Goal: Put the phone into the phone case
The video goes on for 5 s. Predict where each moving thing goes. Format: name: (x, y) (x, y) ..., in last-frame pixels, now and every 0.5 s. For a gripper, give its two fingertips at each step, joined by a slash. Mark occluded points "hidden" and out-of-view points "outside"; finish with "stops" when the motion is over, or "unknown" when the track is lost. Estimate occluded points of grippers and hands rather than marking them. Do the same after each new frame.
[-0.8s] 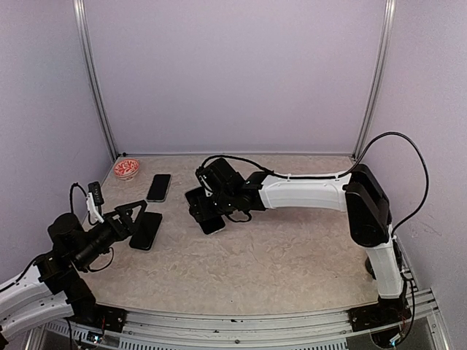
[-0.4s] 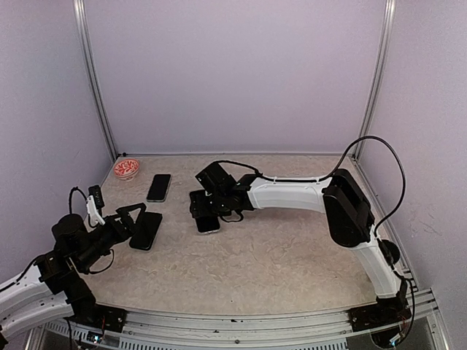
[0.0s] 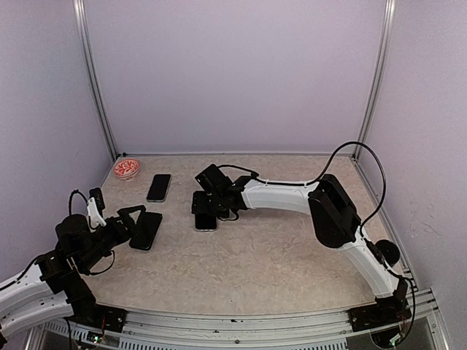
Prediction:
robot's left gripper: (127, 217)/(144, 208) (127, 217)/(143, 207) (125, 217)/(141, 207) (124, 219)/(141, 208) (126, 221)/(144, 211) (128, 218)/(148, 208) (129, 212)/(150, 202) (127, 208)/(150, 197) (115, 197)/(139, 186) (113, 201)/(137, 192) (105, 192)/(129, 184)
robot's right gripper: (195, 207)/(215, 210) (192, 205)/(212, 210) (189, 203)/(211, 210) (186, 203)/(210, 212) (201, 212)/(227, 217) (231, 193)/(258, 194) (265, 189)/(291, 188) (299, 179)/(322, 179) (321, 178)/(345, 178) (329, 188)/(354, 183) (341, 189)/(367, 184)

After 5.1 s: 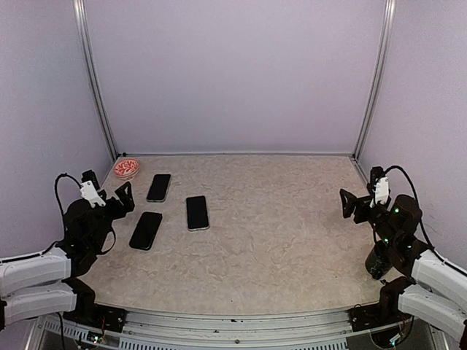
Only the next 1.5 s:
robot's left gripper: (104, 191)/(128, 183) (99, 194)/(123, 185) (84, 201)/(107, 187) (65, 219)/(85, 198)
robot's right gripper: (342, 190)/(368, 185) (349, 194)/(377, 189) (358, 197)/(386, 194) (360, 199)/(388, 198)

